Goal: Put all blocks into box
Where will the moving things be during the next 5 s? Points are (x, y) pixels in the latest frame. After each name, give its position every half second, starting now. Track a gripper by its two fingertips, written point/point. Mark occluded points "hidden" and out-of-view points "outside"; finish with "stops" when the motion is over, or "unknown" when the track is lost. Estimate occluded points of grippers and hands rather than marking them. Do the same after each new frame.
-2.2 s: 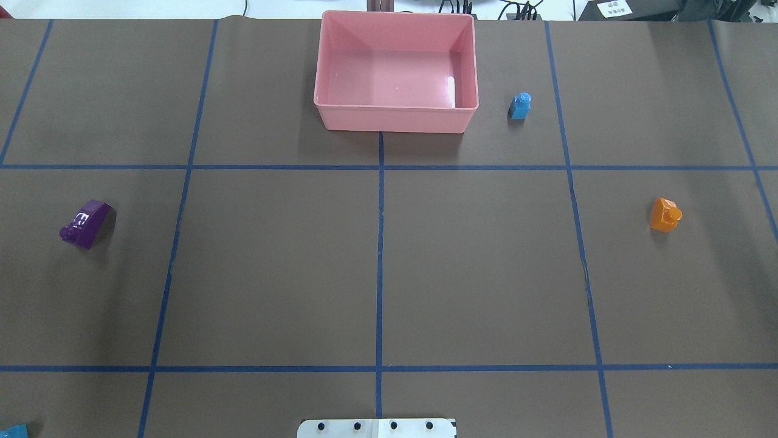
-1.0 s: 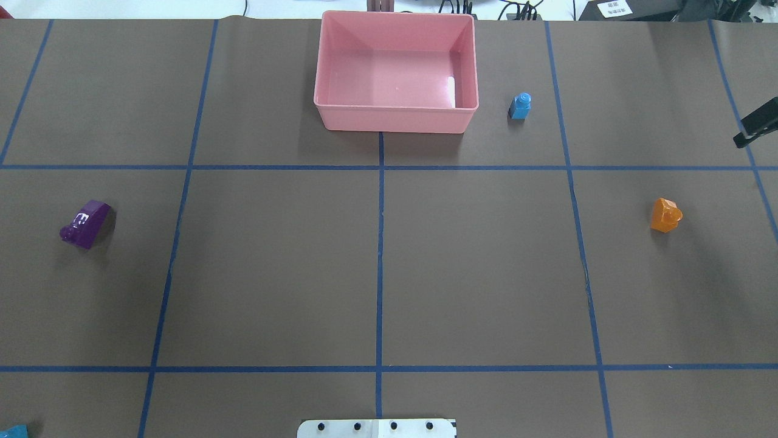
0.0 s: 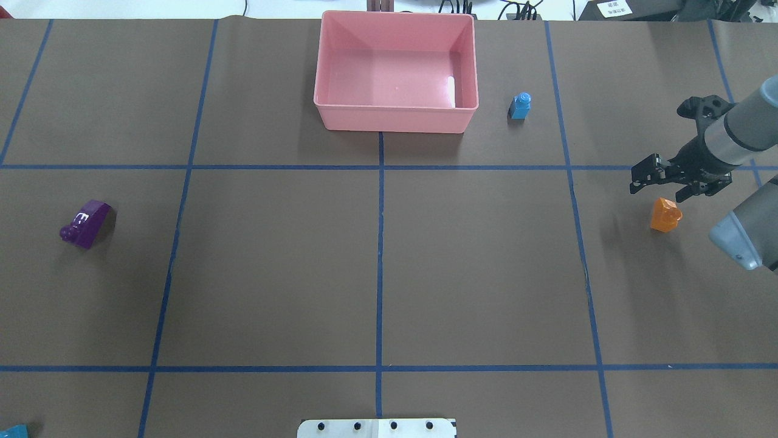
orange block: (665, 215) (665, 216) (665, 215) (664, 196) (636, 117) (548, 21) (501, 22) (454, 23) (420, 62) (406, 84) (400, 88)
purple block: (86, 224) (86, 224) (86, 224) (86, 224) (86, 224) (86, 224) (85, 224) (84, 225) (82, 226) (98, 188) (138, 116)
robot's left gripper: outside outside outside outside outside/(43, 155) (38, 188)/(81, 193) (56, 203)/(97, 210) (67, 211)/(99, 216) (76, 216)/(91, 218) (84, 204)/(99, 206) (122, 102)/(140, 102)
robot's right gripper: (632, 190)/(674, 197) (646, 203)/(689, 211) (645, 209)/(678, 214) (650, 193)/(666, 196) (625, 111)/(642, 115) (535, 16)/(554, 20) (466, 4)/(484, 6) (432, 18)/(449, 18) (418, 20)/(443, 20) (416, 3)/(462, 4) (472, 28)/(517, 21)

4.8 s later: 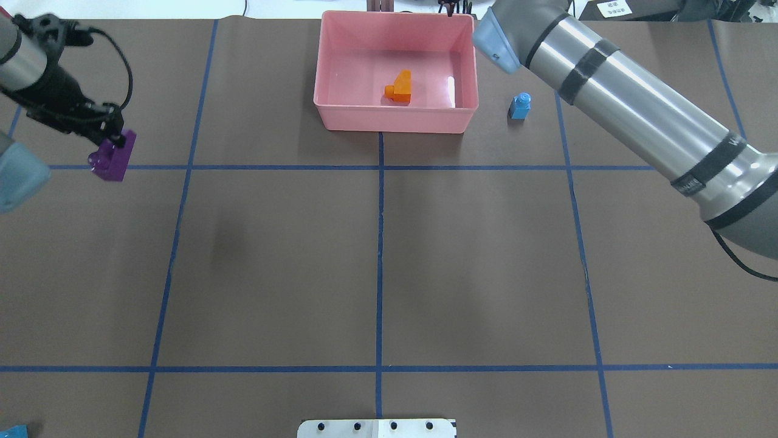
purple block: (112, 156) (184, 48) (247, 8) (290, 10) (327, 21) (355, 33) (362, 50) (368, 67) stops
small blue block: (520, 106) (520, 106) (520, 106) (520, 106) (520, 106) (519, 100) (517, 80) (515, 60) (477, 24) (434, 29) (426, 36)
robot's left gripper: (105, 145)/(122, 146) (171, 31)/(190, 28) outside outside outside (345, 16)/(364, 11) (345, 7)/outside outside (233, 38)/(285, 41) (126, 124)/(177, 134) (16, 211)/(71, 224)
robot's right gripper: (450, 13)/(496, 9) (497, 53)/(539, 45) (505, 85)/(544, 76) (505, 101)/(543, 91) (508, 106)/(545, 96) (510, 107)/(542, 98) (517, 102)/(531, 99) (510, 65)/(525, 63) (467, 22)/(483, 23) (423, 29)/(439, 29) (419, 35)/(435, 34)

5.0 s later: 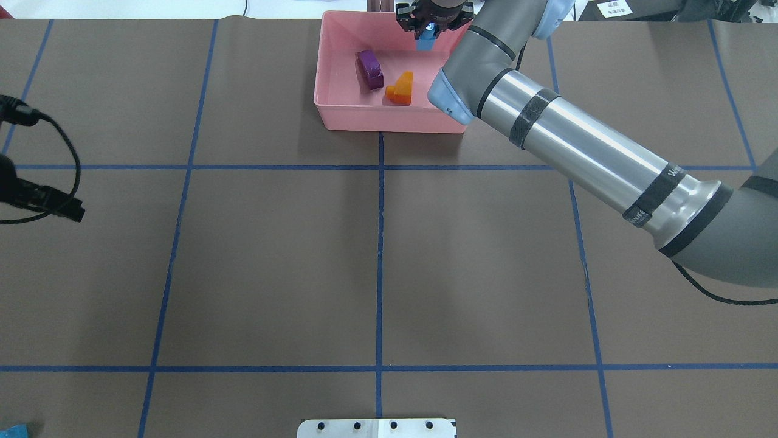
small blue block: (425, 36) (432, 48) (439, 64) stops
long blue block: (12, 434) (12, 434) (12, 434) (12, 434) (12, 434) (12, 434) (12, 434) (12, 434) (11, 434) (10, 434) (33, 397)
robot's left gripper: (27, 203)/(81, 216) outside outside outside outside outside outside outside outside outside outside
robot's right gripper: (419, 35)/(435, 34) (418, 30)/(445, 30) (415, 28)/(459, 27) (426, 38)/(469, 37) (432, 39)/(476, 39) (435, 32)/(483, 34) (458, 23)/(514, 23) (479, 25)/(536, 24) (542, 42)/(601, 36) (642, 80)/(701, 67) (728, 145)/outside

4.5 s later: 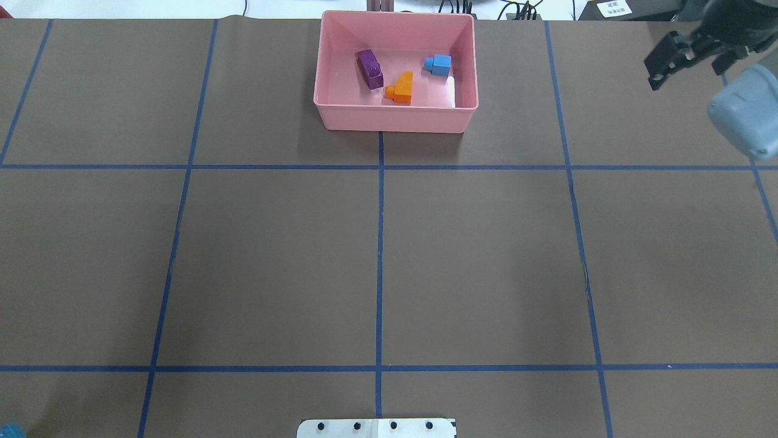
orange block: (400, 88) (400, 88) (400, 88) (400, 88) (400, 88) (400, 88) (400, 88) (400, 88) (400, 88) (400, 88) (418, 91)
long blue block: (10, 434) (35, 394) (60, 353) (84, 313) (165, 187) (212, 125) (254, 74) (294, 26) (312, 8) (333, 5) (357, 46)
robot's left gripper: outside outside outside (76, 314)/(91, 313) (160, 177)/(175, 173) (231, 75)/(247, 68) (259, 44)/(274, 37) (287, 10)/(303, 3) outside outside (365, 10)/(380, 4)
robot's right gripper: (650, 85)/(710, 71) (733, 151)/outside outside outside outside outside outside outside outside outside outside

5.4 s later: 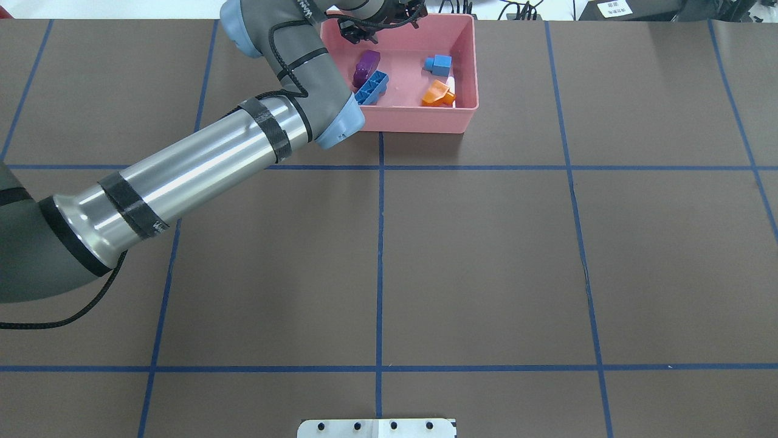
green block: hidden hidden hidden (628, 12) (494, 25) (451, 59) (416, 86) (412, 86) (407, 86) stops
robot's left gripper: (376, 35)/(411, 21) (366, 41)/(409, 24) (291, 43)/(332, 22) (199, 47)/(237, 25) (130, 72)/(168, 55) (68, 95)/(107, 85) (37, 101)/(80, 94) (3, 104)/(49, 98) outside outside outside
robot's right gripper: outside outside outside (622, 7)/(643, 8) (481, 20)/(499, 22) (441, 32)/(458, 34) (431, 14)/(477, 14) (508, 6)/(557, 1) (649, 64)/(693, 52) (737, 135)/outside (769, 164)/outside

